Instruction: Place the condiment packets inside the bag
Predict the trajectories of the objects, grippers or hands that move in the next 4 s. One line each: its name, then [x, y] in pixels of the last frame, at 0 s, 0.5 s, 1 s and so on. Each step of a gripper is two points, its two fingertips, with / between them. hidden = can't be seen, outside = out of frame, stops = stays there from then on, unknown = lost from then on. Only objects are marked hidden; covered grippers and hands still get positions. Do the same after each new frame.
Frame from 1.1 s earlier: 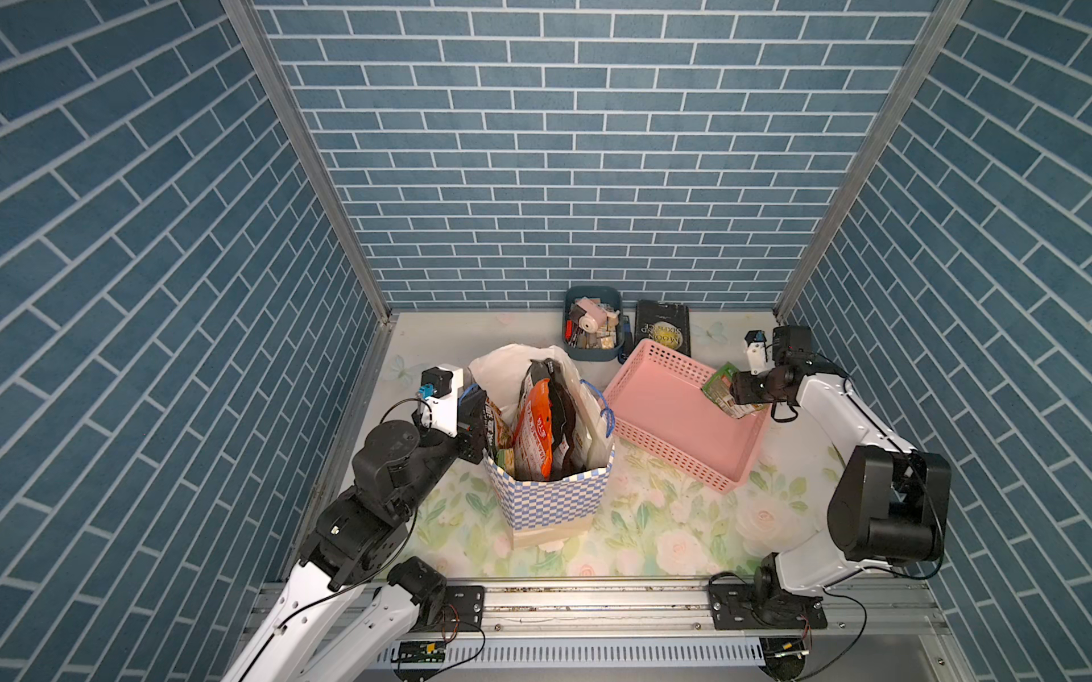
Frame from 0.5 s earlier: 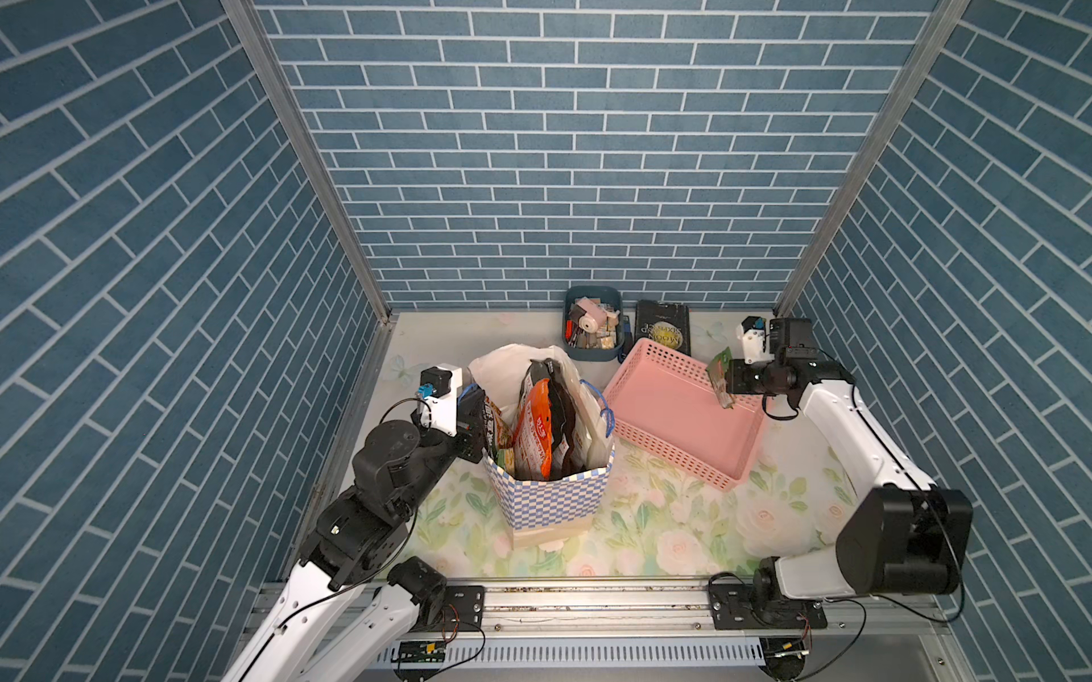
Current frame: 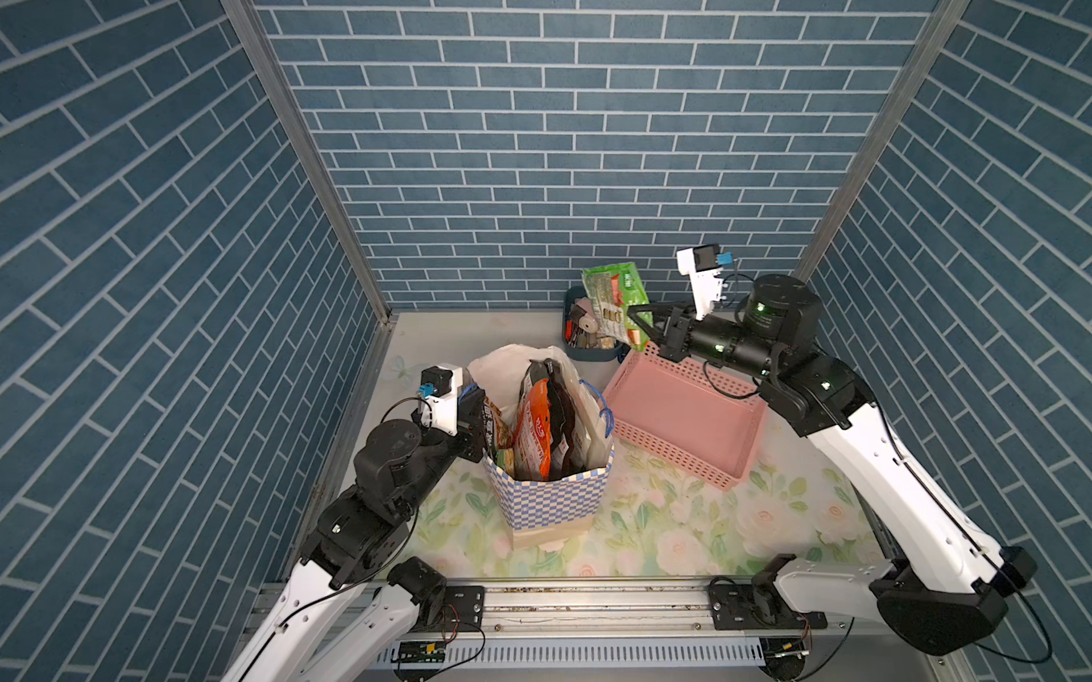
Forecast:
green condiment packet: [616, 305] [560, 354] [515, 398] [511, 424] [506, 435] [497, 435] stops
left gripper: [486, 414]/[483, 419] [485, 414]/[482, 419] [485, 414]/[481, 419] [485, 414]/[481, 419] [482, 379]/[485, 419] [463, 375]/[475, 417] [398, 327]/[419, 359] [392, 366]/[417, 382] [412, 415]/[437, 420]
right gripper: [628, 309]/[630, 315] [570, 351]/[572, 357] [522, 385]/[524, 391] [512, 385]/[514, 392] [591, 331]/[591, 343] [648, 318]/[650, 336] [739, 348]/[733, 373] [744, 385]/[737, 414] [716, 400]/[712, 431]

